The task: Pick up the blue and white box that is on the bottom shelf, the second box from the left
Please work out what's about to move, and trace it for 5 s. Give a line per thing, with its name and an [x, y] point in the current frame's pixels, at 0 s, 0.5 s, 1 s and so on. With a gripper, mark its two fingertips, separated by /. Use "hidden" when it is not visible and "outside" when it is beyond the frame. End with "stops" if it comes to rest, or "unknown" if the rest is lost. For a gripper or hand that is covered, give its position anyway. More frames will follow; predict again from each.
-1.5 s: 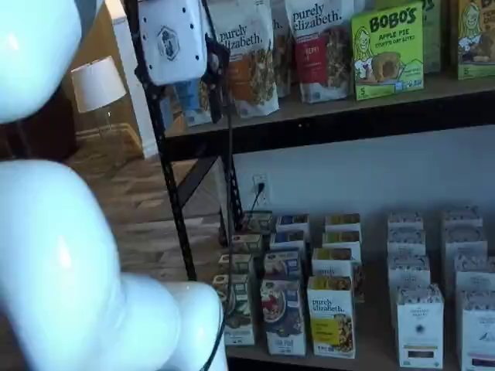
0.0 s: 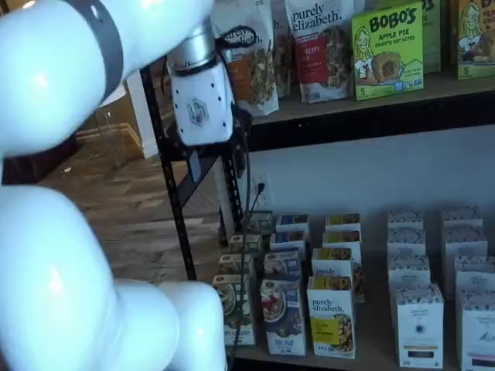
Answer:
gripper: [198, 174]/[239, 170] [209, 199]/[248, 197] [221, 228]/[259, 225] [231, 244]/[267, 241] [238, 253]/[273, 250] [238, 262]/[272, 261] [239, 265]/[272, 264] [243, 272]/[275, 272] [256, 282]/[287, 282] [259, 288]/[289, 289] [259, 292]/[288, 292]

